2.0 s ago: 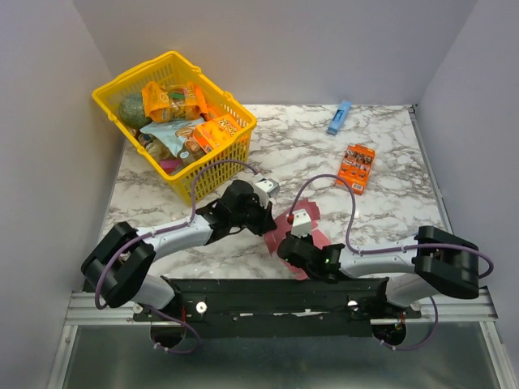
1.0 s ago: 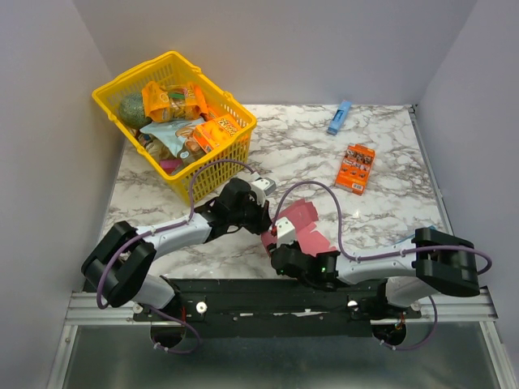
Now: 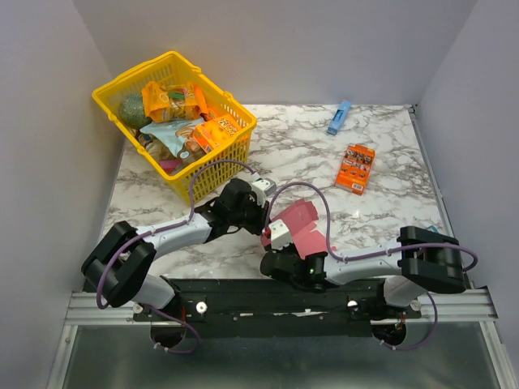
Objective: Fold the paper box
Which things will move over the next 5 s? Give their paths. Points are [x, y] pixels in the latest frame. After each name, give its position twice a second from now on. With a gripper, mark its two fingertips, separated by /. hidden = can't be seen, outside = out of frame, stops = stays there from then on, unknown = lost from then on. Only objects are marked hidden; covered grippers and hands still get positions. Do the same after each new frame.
robot's left gripper: [273, 226]/[273, 226] [274, 229]/[274, 229] [276, 230]/[276, 230] [275, 230]/[275, 230] [273, 227]/[273, 227] [271, 230]/[271, 230] [272, 230]/[272, 230] [272, 229]/[272, 229] [271, 227]/[272, 230] [267, 217]/[282, 239] [256, 213]/[276, 230]
robot's right gripper: [275, 255]/[283, 251] [282, 249]/[286, 247] [284, 246]/[289, 245] [285, 246]/[293, 245] [298, 246]/[320, 247] [298, 218]/[313, 231] [282, 215]/[292, 224] [281, 218]/[286, 222] [281, 218]/[281, 219] [281, 221]/[281, 221] [284, 224]/[284, 224]

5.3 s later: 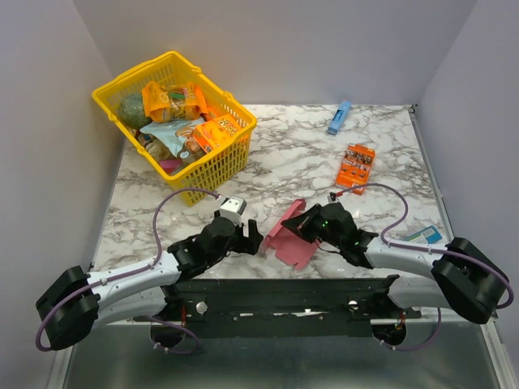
pink paper box: [293, 235] [293, 235] [293, 235] [294, 235] [294, 235] [294, 234] [295, 232] [291, 228] [288, 235] [291, 256] [292, 267]
robot's left gripper: [241, 229]/[262, 235] [236, 237]/[257, 241] [254, 241]/[270, 250] [263, 238]/[273, 245] [263, 233]/[274, 239] [266, 229]/[275, 232] [268, 227]/[274, 229] [260, 224]/[266, 225] [261, 218]/[266, 221] [269, 243]/[273, 247] [271, 249]/[274, 254]
robot's right gripper: [283, 223]/[283, 223] [284, 223]/[284, 223] [283, 223]/[283, 223] [283, 223]/[283, 223] [283, 222]/[283, 222] [283, 223]/[283, 223] [285, 221]/[285, 221] [294, 226]/[299, 233] [310, 207]/[329, 204] [294, 231]/[309, 212] [292, 251]/[303, 230]

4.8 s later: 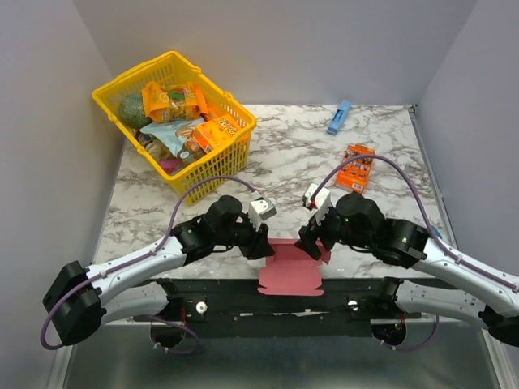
pink paper box: [293, 266] [291, 268] [285, 268] [276, 267] [270, 266] [267, 255] [264, 260] [264, 263] [267, 263] [271, 264] [274, 264]
robot's left gripper: [271, 247]/[274, 252] [271, 250]/[274, 254] [266, 243]/[270, 247] [263, 235]/[266, 238] [261, 234]/[263, 236] [255, 224]/[257, 225] [252, 231]/[252, 232] [254, 234]/[254, 235] [255, 233]/[256, 234] [245, 220]/[264, 233] [231, 224]/[251, 231]
robot's right gripper: [295, 244]/[308, 222] [290, 253]/[299, 234] [291, 245]/[293, 241] [290, 242]/[292, 240] [289, 241]/[291, 239] [298, 237]/[299, 235] [297, 242]/[307, 232] [276, 250]/[292, 232] [284, 240]/[284, 240] [291, 243]/[291, 243] [295, 245]/[295, 245]

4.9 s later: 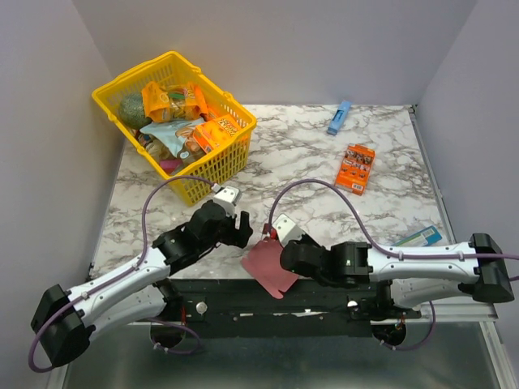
pink paper box: [274, 264] [269, 263] [266, 261] [268, 256] [271, 251] [274, 246] [278, 243] stops
robot's left gripper: [232, 222]/[252, 230] [240, 217]/[255, 223] [251, 223]/[262, 231] [260, 225]/[268, 232] [260, 222]/[267, 228] [261, 219]/[268, 224] [257, 219]/[264, 224] [250, 216]/[259, 221] [261, 215]/[267, 220] [267, 215]/[272, 219] [270, 216]/[273, 219]
robot's right gripper: [296, 245]/[296, 245] [291, 247]/[291, 247] [293, 245]/[293, 245] [294, 245]/[294, 245] [297, 237]/[297, 237] [294, 228]/[294, 228] [293, 230]/[293, 230] [296, 230]/[296, 230] stops

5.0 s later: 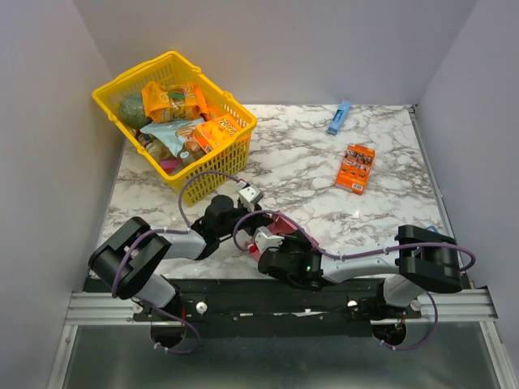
pink paper box: [281, 242] [283, 243] [284, 243] [281, 244] [277, 240] [272, 234] [270, 236] [272, 234] [275, 233] [278, 228] [279, 229]
robot's left gripper: [270, 216]/[273, 219] [269, 213]/[276, 220] [274, 211]/[280, 217] [277, 210]/[281, 212] [259, 204]/[259, 204] [253, 207]/[253, 207] [250, 210]/[250, 210] [250, 210]/[250, 210] [250, 211]/[250, 211] [244, 205]/[265, 215] [221, 209]/[243, 211]
robot's right gripper: [299, 229]/[299, 229] [302, 227]/[302, 227] [302, 227]/[302, 227] [300, 229]/[303, 225] [296, 226]/[321, 216] [276, 218]/[293, 228] [274, 203]/[282, 218] [281, 202]/[284, 210] [281, 205]/[281, 205] [283, 207]/[283, 207] [286, 209]/[286, 209]

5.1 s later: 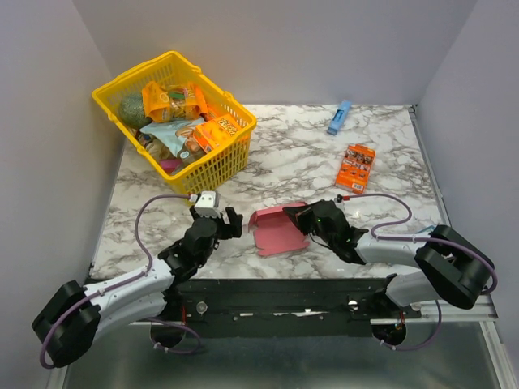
robot's left gripper: [218, 213]/[241, 215] [230, 222]/[250, 226] [241, 220]/[256, 225] [245, 221]/[259, 227] [251, 219]/[263, 225] [256, 217]/[265, 220] [256, 213]/[263, 215] [256, 211]/[263, 213] [258, 210]/[262, 212] [257, 208]/[257, 208] [254, 206]/[254, 206]

